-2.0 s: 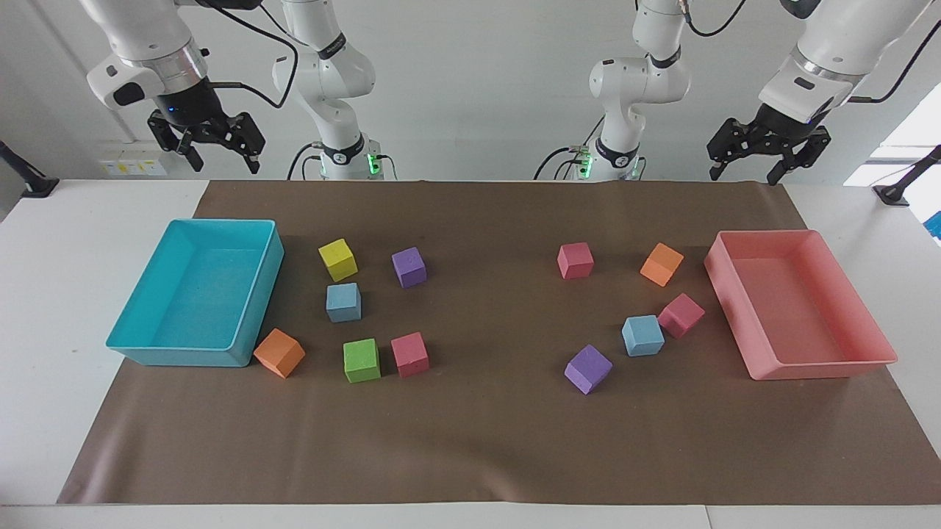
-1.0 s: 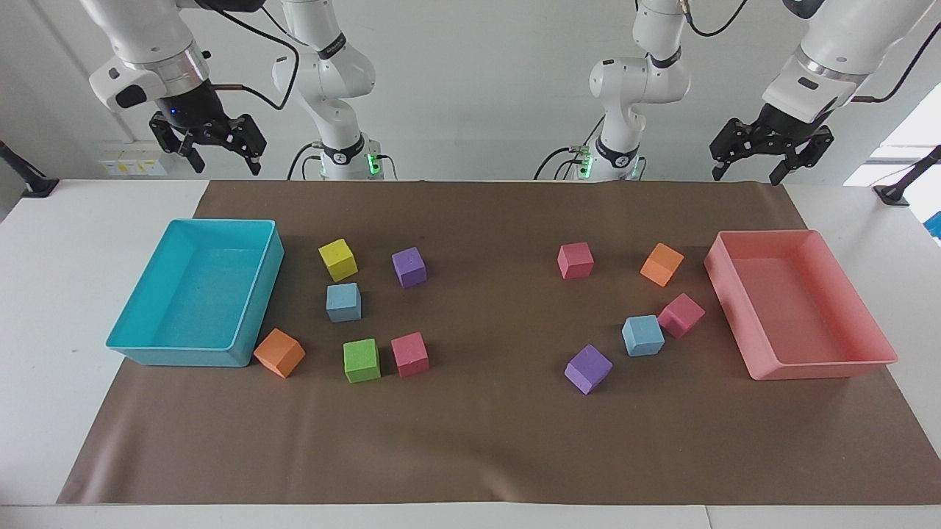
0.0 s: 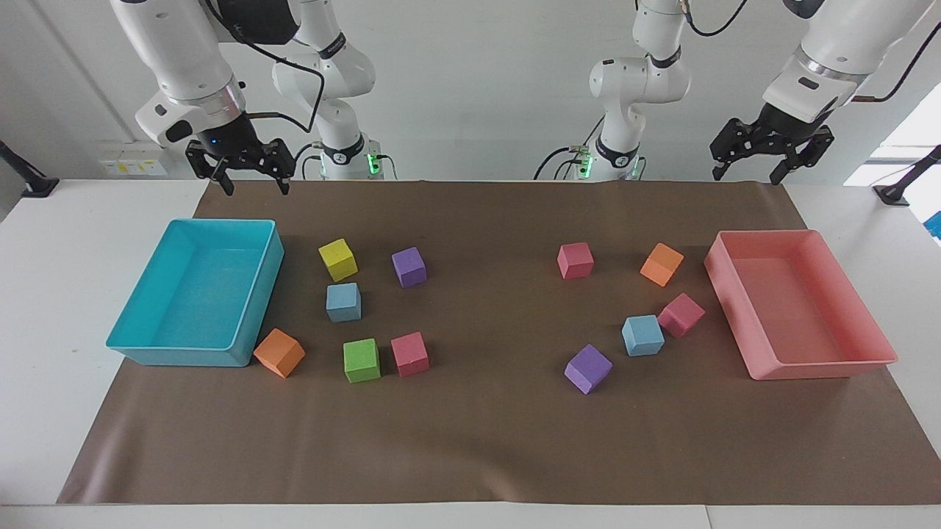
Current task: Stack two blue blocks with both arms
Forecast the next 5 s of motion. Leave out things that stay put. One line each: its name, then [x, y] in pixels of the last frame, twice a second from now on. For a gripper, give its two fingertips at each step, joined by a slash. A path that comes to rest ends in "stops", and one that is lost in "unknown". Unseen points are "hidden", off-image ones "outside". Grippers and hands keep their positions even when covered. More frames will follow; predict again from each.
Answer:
blue block: [343, 301] [343, 301] [343, 301] [343, 301] [343, 301] [343, 303] [341, 302] [340, 283] [385, 282] [446, 288] [476, 291]
robot's right gripper: [248, 213]/[299, 209] [269, 240]/[317, 234] [303, 279]/[348, 271] [315, 293]/[356, 284] [324, 301]/[363, 292] [324, 307]/[363, 298] [332, 307]/[357, 301] [327, 284]/[354, 278] [373, 282]/[402, 278] [432, 287]/[460, 287] [475, 295]/[501, 293]

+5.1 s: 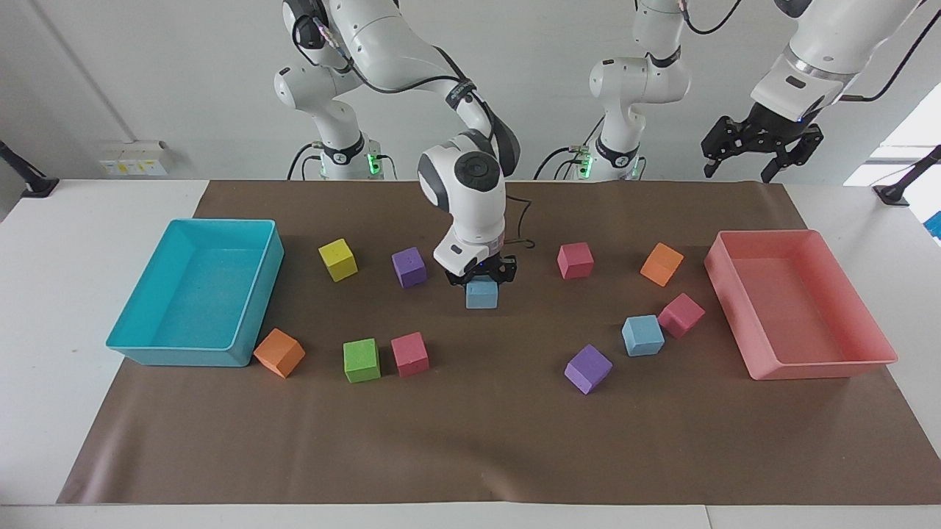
robot's left gripper: [707, 172]/[761, 177] [706, 172]/[759, 177] [706, 172]/[759, 177] [706, 175]/[760, 180] [698, 203]/[751, 207] [665, 258]/[714, 261] [638, 300]/[684, 301] [625, 318]/[668, 319] [628, 327]/[669, 326] [633, 335]/[673, 332] [628, 339]/[667, 337]
robot's right gripper: [475, 299]/[501, 298] [471, 304]/[496, 303] [469, 303]/[496, 302] [463, 295]/[504, 292] [399, 264]/[446, 262] [317, 223]/[366, 222] [261, 196]/[311, 198] [218, 173]/[269, 177] [207, 170]/[260, 173] [198, 169]/[250, 174] [196, 169]/[249, 174]

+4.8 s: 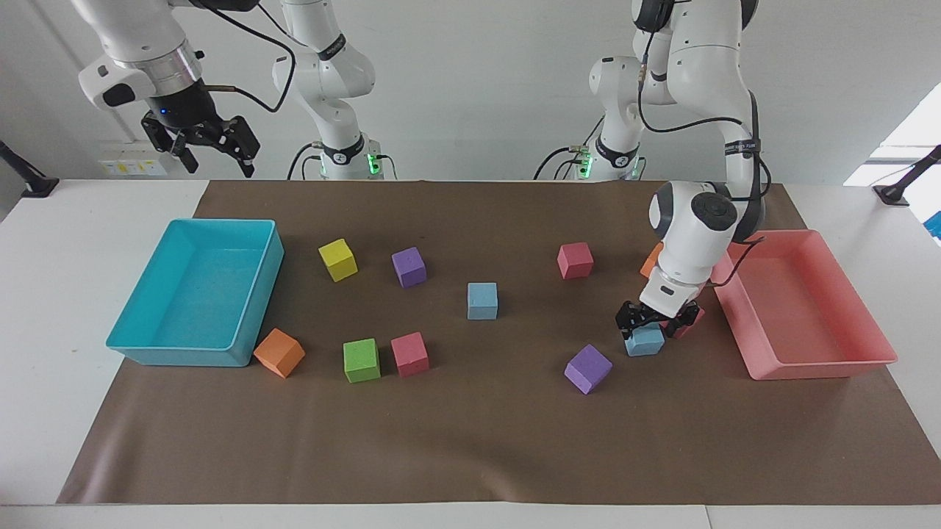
blue block: [643, 335] [643, 335] [643, 335] [648, 332] [628, 297] [559, 285] [517, 279] [486, 284] stops
robot's left gripper: [628, 338]/[668, 336] [624, 338]/[662, 336] [627, 341]/[657, 339] [636, 338]/[662, 338] [616, 300]/[644, 300] [546, 285]/[573, 286] [486, 280]/[513, 280] [468, 287]/[493, 288] stops

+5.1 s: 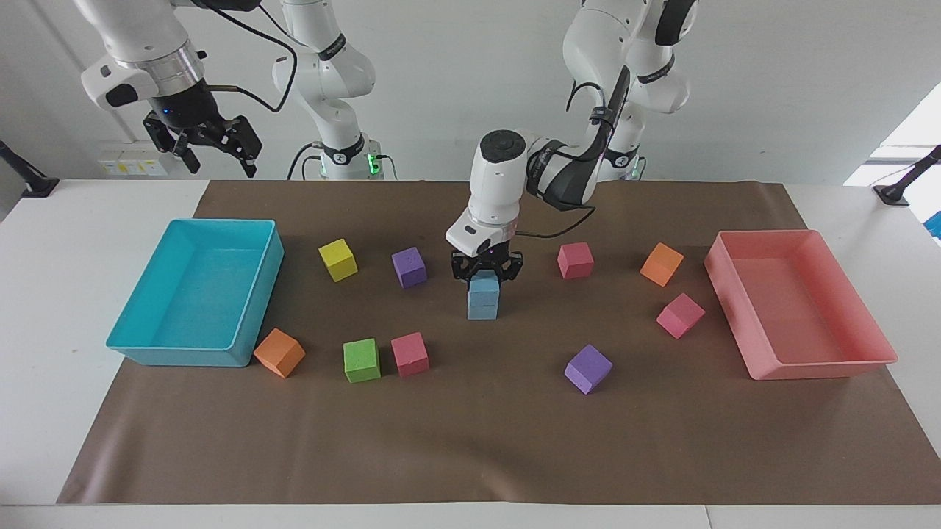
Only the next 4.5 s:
robot's left gripper: [470, 290]/[495, 290] [471, 292]/[496, 292] [471, 292]/[496, 292] [467, 290]/[499, 290] [462, 286]/[503, 287] [476, 256]/[519, 256] [549, 243]/[594, 244] [629, 246]/[678, 251] [709, 213]/[763, 219] [723, 182]/[779, 187]

